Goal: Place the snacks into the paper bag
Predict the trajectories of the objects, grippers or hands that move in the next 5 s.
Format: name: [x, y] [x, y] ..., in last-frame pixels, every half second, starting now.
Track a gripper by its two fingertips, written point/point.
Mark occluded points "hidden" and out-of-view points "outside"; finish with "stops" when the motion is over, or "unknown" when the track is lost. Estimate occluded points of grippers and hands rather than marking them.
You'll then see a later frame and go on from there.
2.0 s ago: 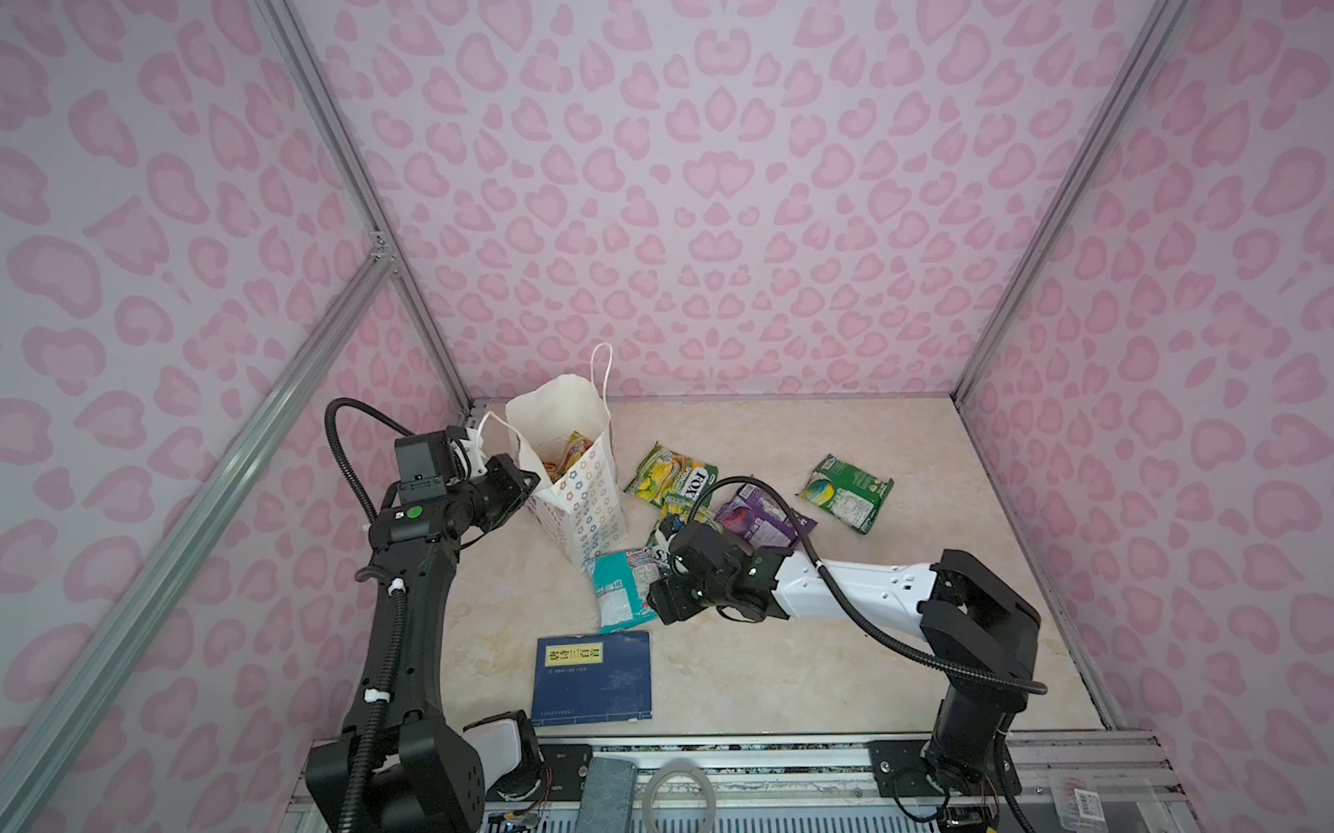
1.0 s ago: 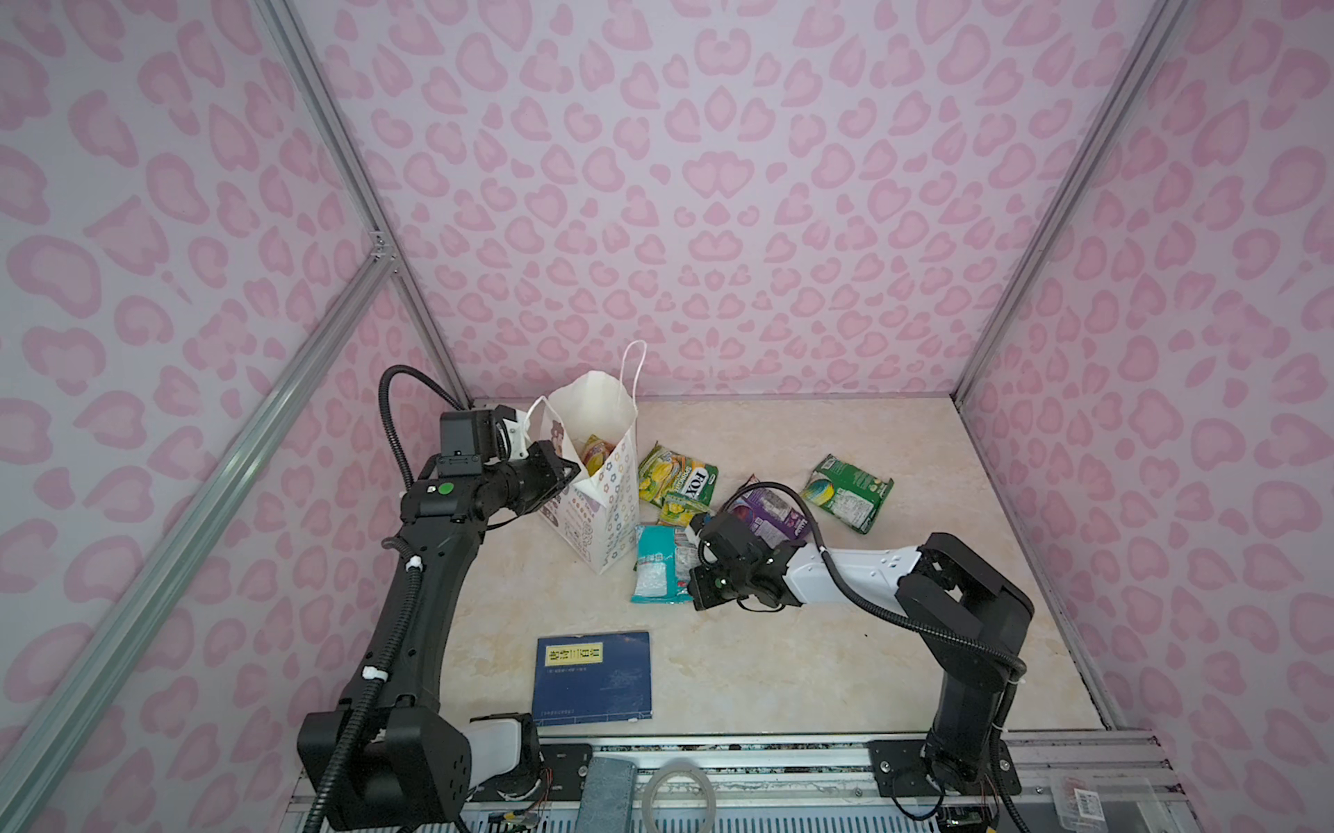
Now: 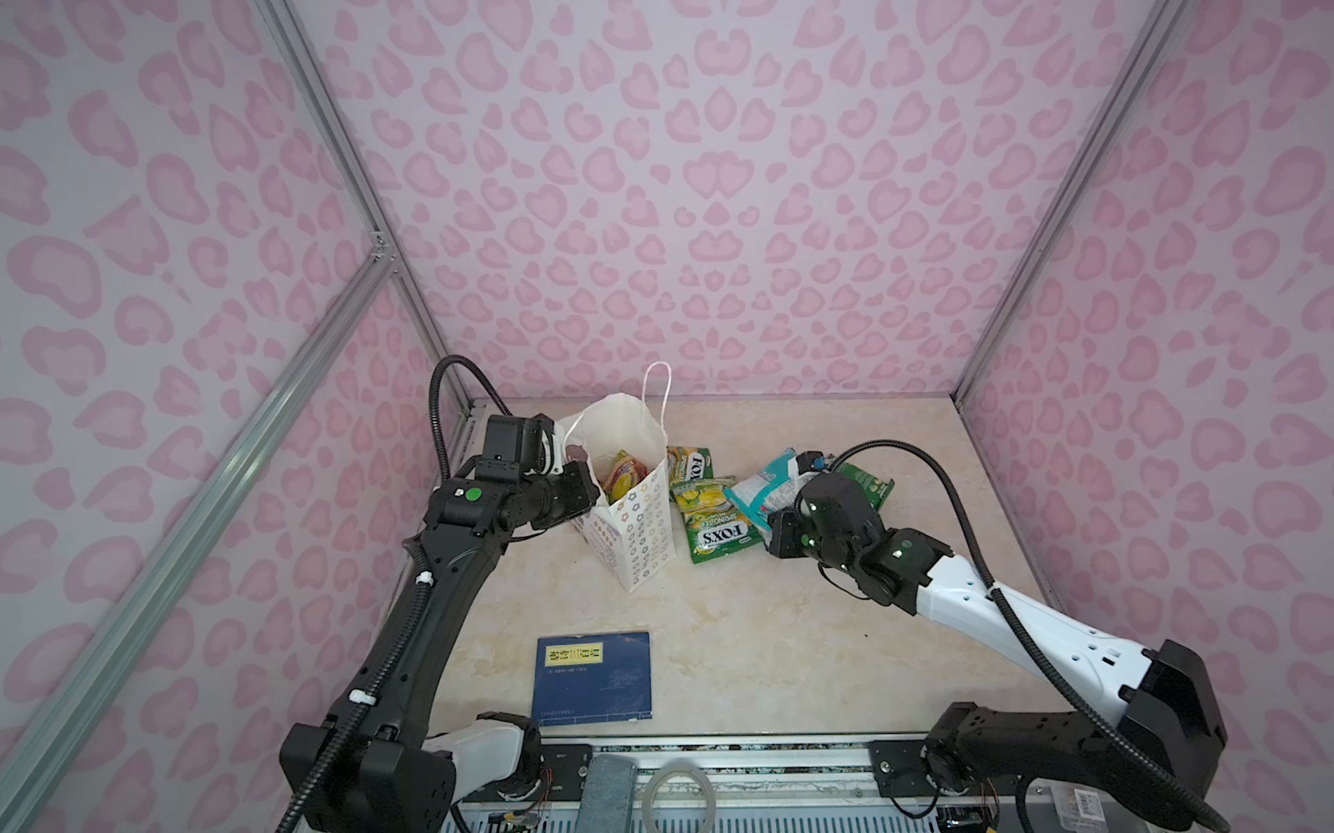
teal snack packet: [769, 491] [786, 454] [765, 385] [659, 385] [611, 409] hidden hidden [611, 482] [617, 483] [641, 498] [648, 505]
robot's right gripper: [770, 518]/[772, 518] [783, 488]/[785, 487] [759, 428]/[761, 427] [658, 411]/[660, 410] [605, 455]/[607, 454] [611, 465]/[613, 464] [598, 469]/[616, 457] [617, 439]/[670, 410] [649, 411]/[665, 404] [673, 442]/[675, 441] [685, 444]/[687, 444]

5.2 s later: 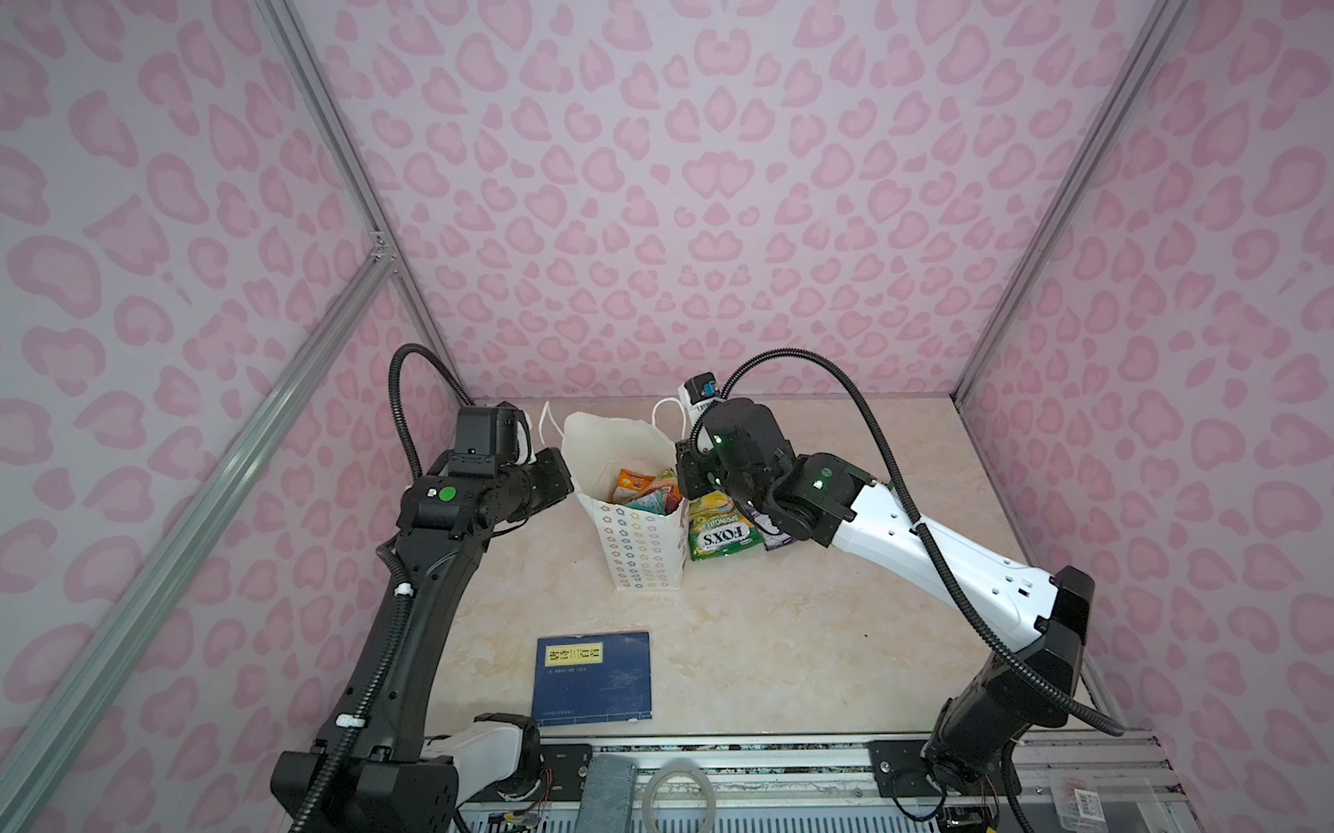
white paper bag: [630, 496] [630, 496] [624, 498] [610, 502] stops
green snack packet: [846, 491] [846, 491] [846, 491] [846, 491] [846, 491] hidden [846, 491] [846, 491] [832, 494] [810, 487] [809, 459]
purple snack packet: [780, 508] [780, 508] [780, 508] [780, 508] [780, 508] [780, 508] [780, 508] [780, 508] [772, 516] [758, 539] [752, 564]
robot's left gripper: [567, 479]/[570, 477] [556, 474]/[565, 470] [543, 478]/[594, 454] [566, 462]/[568, 461] [553, 473]/[555, 472] stops
robot's right gripper: [678, 447]/[680, 446] [668, 447]/[670, 447] [671, 447]/[674, 446] [669, 442]/[672, 441] [636, 437]/[638, 436] [671, 424]/[727, 406] [868, 474]/[909, 500] [862, 476]/[890, 503] [863, 488]/[866, 492] [813, 506]/[817, 508] [825, 454]/[829, 457]

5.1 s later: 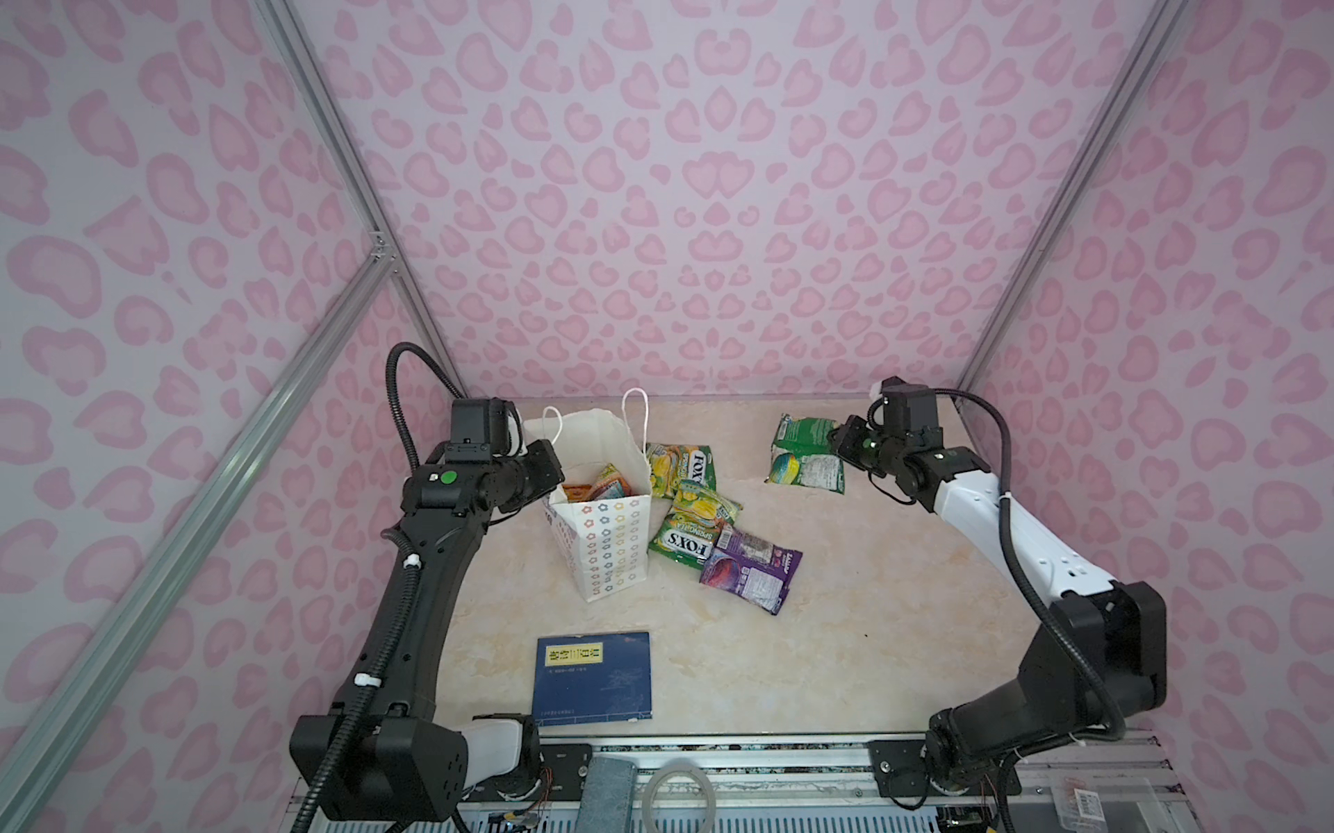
white paper bag: [600, 502] [602, 502] [604, 503] [604, 504] [604, 504] [604, 504] [604, 504] [604, 504] [604, 503] [610, 491] [628, 465]
green snack packet: [809, 454] [798, 398] [702, 390] [598, 396] [597, 417] [595, 439] [595, 459] [595, 474] [594, 483] [601, 469] [619, 445]
robot's right gripper: [829, 436]/[834, 439] [823, 381]/[829, 382] [729, 347]/[737, 346] [625, 373]/[633, 371] [615, 397]/[621, 395] [608, 413]/[615, 411] [595, 429]/[601, 427] [587, 428]/[615, 421] [603, 397]/[665, 373] [616, 420]/[659, 404] [614, 395]/[617, 394]

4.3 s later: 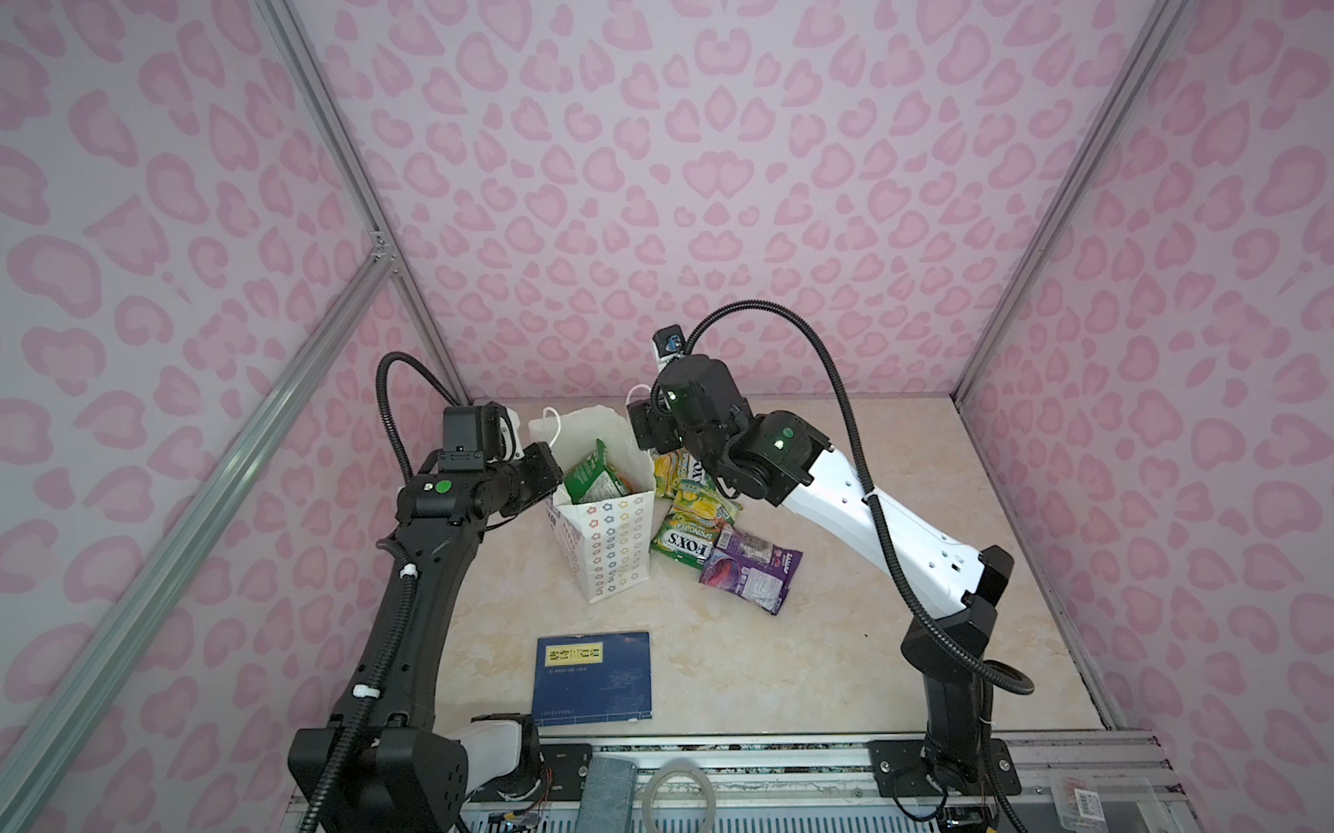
white paper bag: [602, 502] [620, 475] [638, 449] [738, 469] [859, 500] [847, 510] stops
green snack packet: [594, 479] [612, 454] [630, 430] [732, 452] [855, 485] [842, 486] stops
robot's left gripper: [560, 472]/[562, 471] [557, 472]/[558, 471] [569, 414]/[571, 413] [750, 401]/[752, 400] [823, 446]/[825, 446] [825, 473]/[827, 472] [819, 468]/[830, 465] [805, 458]/[859, 448] [730, 468]/[787, 469] [659, 572]/[707, 566] [693, 568]/[725, 565]
robot's right gripper: [634, 406]/[693, 385] [624, 416]/[626, 415] [665, 349]/[668, 349] [864, 335]/[867, 335] [941, 412]/[944, 412] [946, 397]/[984, 414] [906, 446]/[977, 457] [908, 475]/[944, 483] [923, 474]/[925, 474] [914, 474]/[916, 475] [909, 477]/[911, 477]

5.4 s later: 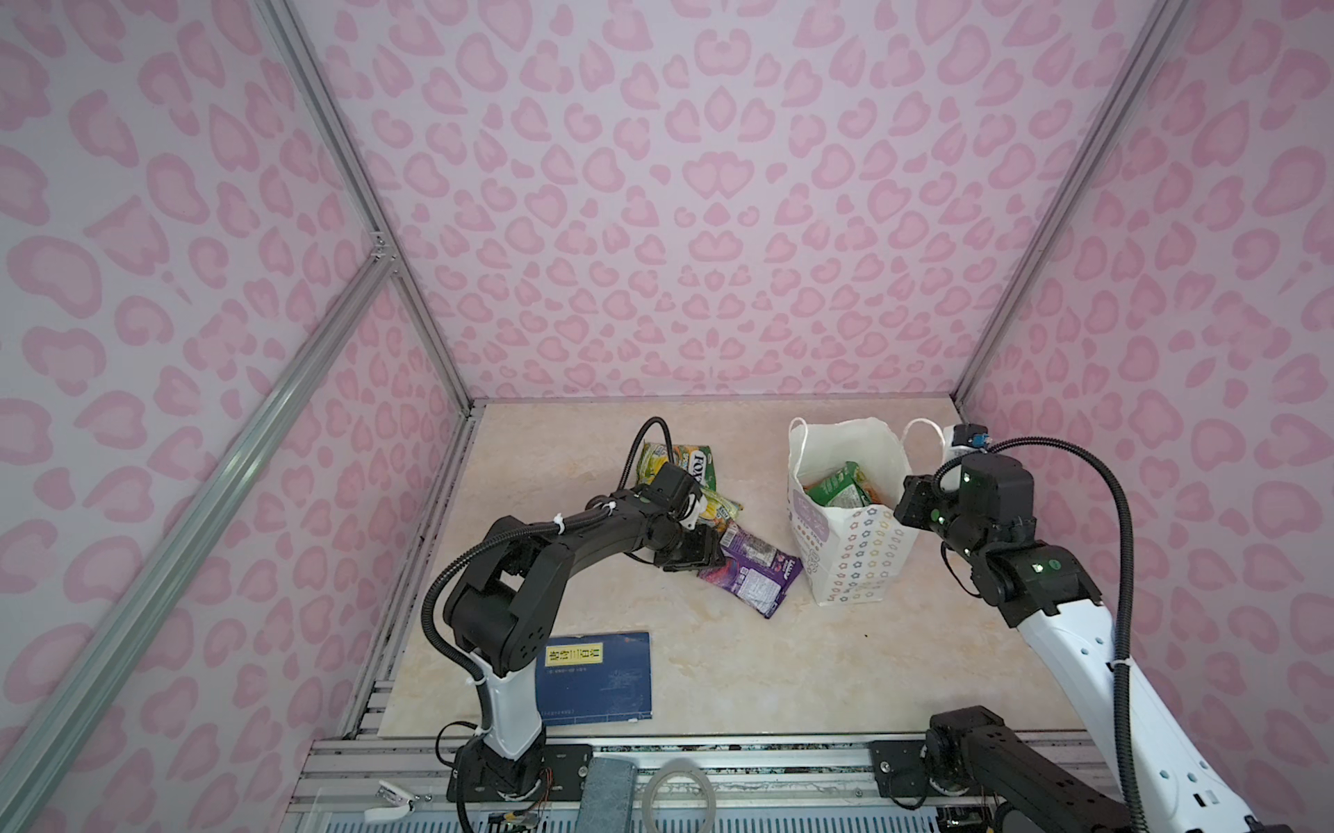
purple snack packet: [750, 569] [755, 569] [738, 548] [717, 515] [707, 458] [737, 432] [787, 437] [837, 442] [859, 459] [866, 482] [874, 494]
robot's left gripper: [699, 565]/[725, 563] [718, 574]/[727, 572] [727, 541]/[728, 540] [708, 503]/[710, 503] [698, 448]/[700, 447] [754, 388]/[756, 388] [843, 370]/[845, 370] [860, 395]/[862, 395] [858, 439]/[860, 438] [881, 466]/[883, 466] [864, 475]/[905, 474]

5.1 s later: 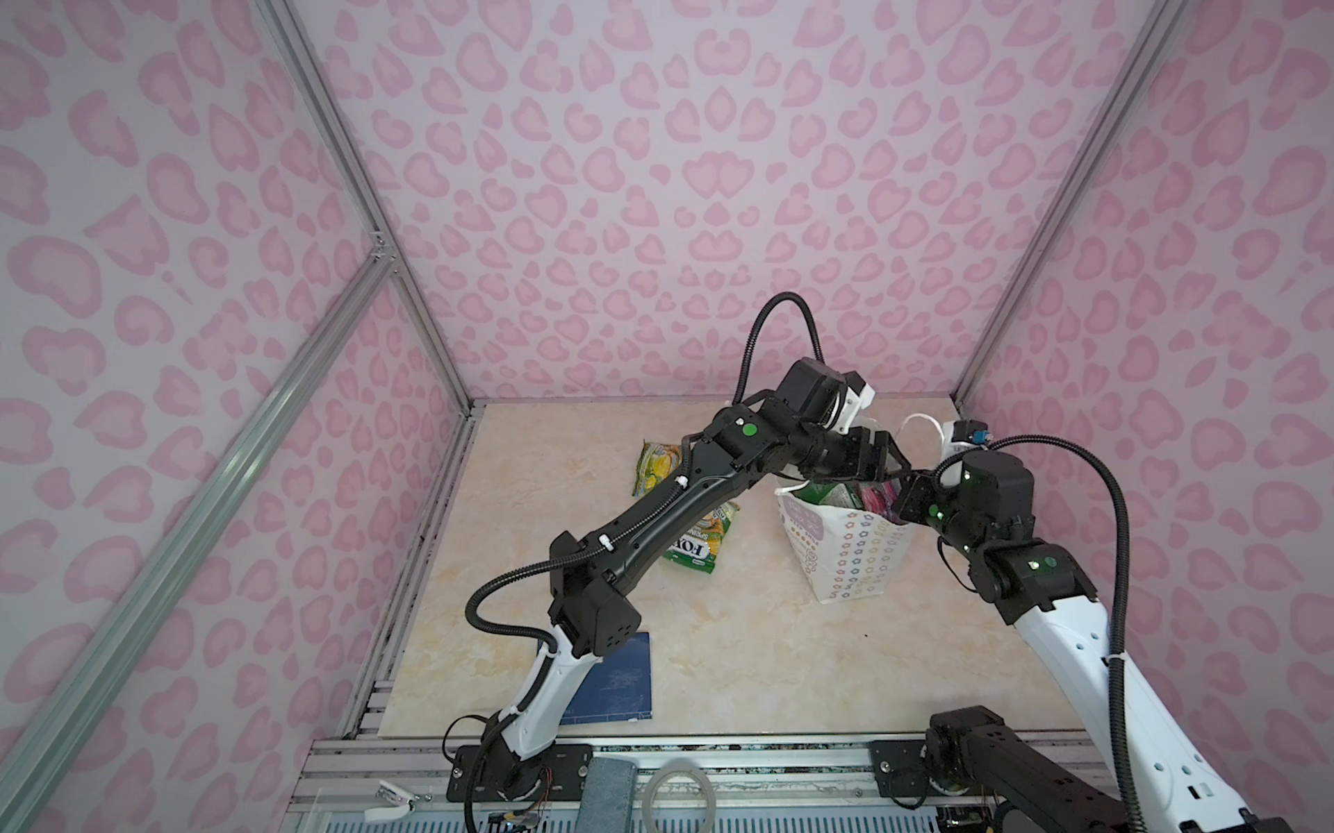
robot's left gripper: [866, 471]/[909, 468] [844, 435]/[896, 435] [782, 445]/[841, 449] [830, 415]/[832, 415] [820, 420]/[822, 420] [795, 421]/[827, 417] [777, 453]/[833, 454] [680, 493]/[733, 491] [629, 547]/[674, 530] [642, 554]/[678, 534] [662, 543]/[688, 525]

